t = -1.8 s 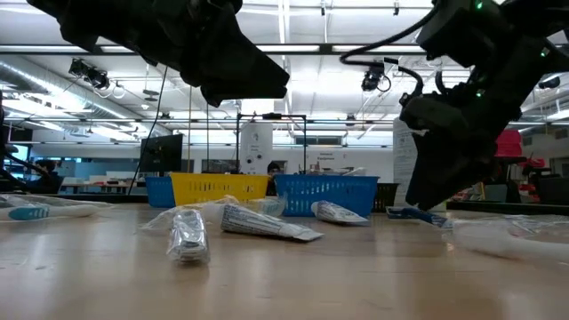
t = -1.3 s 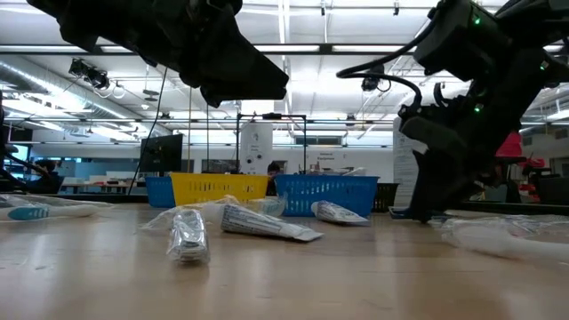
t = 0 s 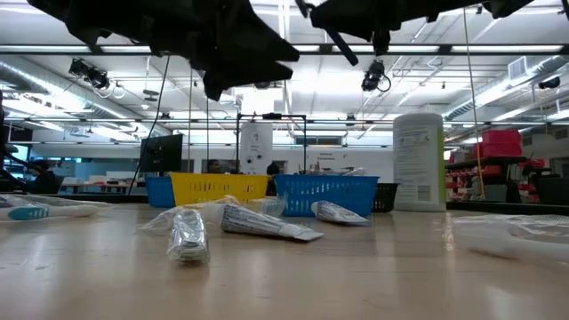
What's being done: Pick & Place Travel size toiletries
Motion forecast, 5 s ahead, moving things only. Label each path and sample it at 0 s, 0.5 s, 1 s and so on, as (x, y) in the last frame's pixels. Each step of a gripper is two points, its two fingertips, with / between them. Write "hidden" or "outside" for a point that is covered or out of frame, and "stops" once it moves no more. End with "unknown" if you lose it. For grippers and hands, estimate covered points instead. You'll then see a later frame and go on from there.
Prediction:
blue disposable razor: (327, 29) (334, 14) hidden hidden hidden hidden (314, 32) (282, 84) hidden hidden hidden
robot's left gripper: (292, 73)/(298, 57) (308, 47)/(314, 30) (326, 15)/outside (328, 1)/outside outside outside (334, 25)/(335, 21) (290, 98)/(292, 98) (251, 141)/(253, 141) (193, 164)/(194, 165) (179, 176)/(180, 177)
robot's right gripper: (311, 18)/(312, 21) outside outside outside outside outside outside/(307, 11) (333, 2)/(333, 19) (334, 7)/(334, 21) (336, 16)/(335, 29) (336, 15)/(335, 29)

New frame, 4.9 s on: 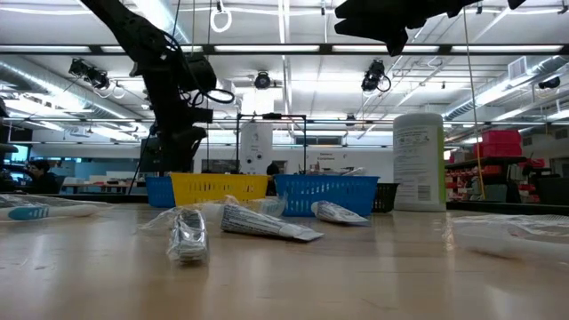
white toothpaste tube: hidden hidden hidden hidden hidden hidden hidden (4, 219) (64, 193) (231, 112) (218, 159)
robot's left gripper: (185, 170)/(187, 171) (168, 182)/(170, 184) (173, 180)/(178, 183) (210, 124)/(214, 121) (209, 80)/(211, 71) (157, 81)/(150, 55) outside outside (92, 195)/(87, 195) (243, 110)/(245, 112) (226, 157)/(226, 160)

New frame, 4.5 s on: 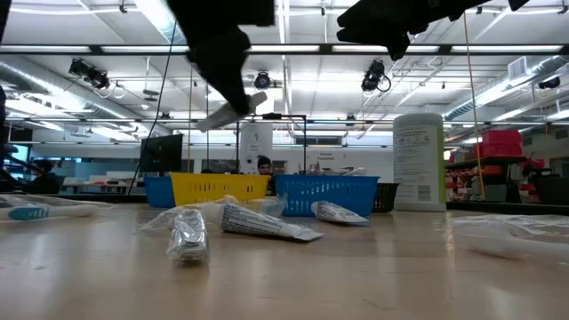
white toothpaste tube: (231, 112) (218, 159) hidden hidden hidden hidden hidden hidden hidden hidden hidden
plastic-wrapped toothbrush: (216, 213) (216, 213) (216, 213) (216, 213) (214, 214) (223, 211) (256, 169) (311, 130) (333, 154) (336, 172) (341, 173)
robot's left gripper: (243, 110)/(245, 112) (226, 157)/(226, 160) (230, 162)/(233, 164) (252, 149)/(258, 143) (233, 198)/(244, 199) (234, 220)/(243, 223) (262, 173)/(263, 173) (336, 117)/(338, 117) (336, 166)/(339, 166) (325, 172)/(334, 173) (290, 86)/(298, 84)
robot's right gripper: (338, 24)/(337, 36) (338, 24)/(338, 36) (339, 26)/(338, 37) (339, 28)/(339, 39) (338, 34)/(337, 44) (333, 43)/(333, 53) (345, 52)/(344, 61) (430, 109)/(428, 117) (442, 123)/(441, 130) (440, 121)/(440, 129) (432, 119)/(432, 126)

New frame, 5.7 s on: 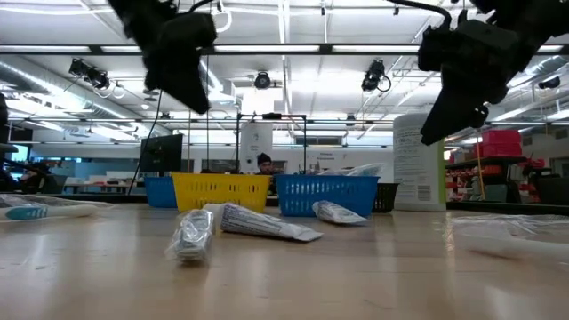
small pale toiletry bottle: hidden hidden hidden hidden hidden hidden hidden (416, 131) (367, 146) (368, 170) hidden
robot's left gripper: (203, 113)/(207, 109) (204, 122)/(202, 117) (212, 111)/(211, 106) (242, 95)/(244, 90) (244, 92)/(246, 86) (243, 90)/(244, 81) (243, 89)/(244, 81) (244, 89)/(244, 81) (239, 95)/(239, 87) (235, 100)/(235, 93) (235, 100)/(235, 93)
robot's right gripper: (424, 135)/(425, 142) (411, 119)/(411, 127) (381, 59)/(379, 66) outside outside outside outside (413, 115)/(413, 112) (362, 153)/(363, 152) (362, 190)/(364, 188) (357, 179)/(362, 173)

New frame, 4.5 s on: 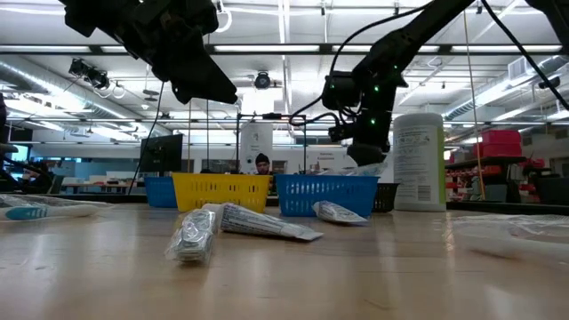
white printed toothpaste tube: (260, 222) (260, 222) (260, 222) (260, 222) (260, 222) (259, 222) (259, 222) (259, 222) (259, 222) (258, 212) (248, 163)
robot's left gripper: (235, 100)/(235, 93) (235, 100)/(235, 93) (231, 96)/(231, 87) (217, 83)/(215, 71) (238, 95)/(235, 83) (228, 185)/(218, 182) (219, 201)/(210, 202) (221, 201)/(206, 202) (226, 223)/(211, 228) (221, 225)/(215, 226) (227, 141)/(227, 142)
robot's right gripper: (362, 190)/(364, 188) (357, 179)/(362, 173) (375, 136)/(380, 134) (432, 128)/(429, 128) (441, 129)/(438, 133) (399, 124)/(393, 129) (411, 142)/(405, 146) (411, 142)/(404, 146) (402, 135)/(396, 139) stops

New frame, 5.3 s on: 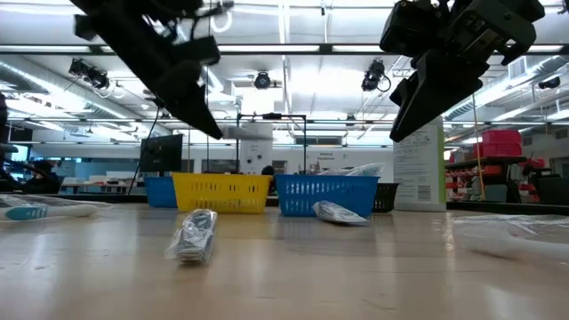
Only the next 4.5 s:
white printed toothpaste tube: (242, 133) (206, 171) hidden hidden hidden hidden hidden hidden hidden hidden
wrapped teal and white toothbrush: (40, 210) (40, 210) (40, 210) (40, 210) (40, 210) (40, 210) (41, 210) (66, 195) (188, 127) (299, 70)
robot's left gripper: (219, 136)/(221, 137) (203, 174)/(204, 175) (209, 170)/(213, 171) (242, 128)/(244, 124) (137, 166)/(139, 165) (73, 172)/(91, 172) (48, 214)/(65, 220) (81, 216)/(82, 216) (237, 108)/(238, 108) (331, 62)/(332, 61)
robot's right gripper: (402, 134)/(395, 138) (400, 132)/(394, 137) (395, 127)/(389, 133) (375, 106)/(370, 113) (376, 107)/(370, 114) (376, 107)/(370, 114) (376, 107)/(370, 114) (376, 107)/(370, 114) (390, 120)/(383, 126) (464, 164)/(460, 166)

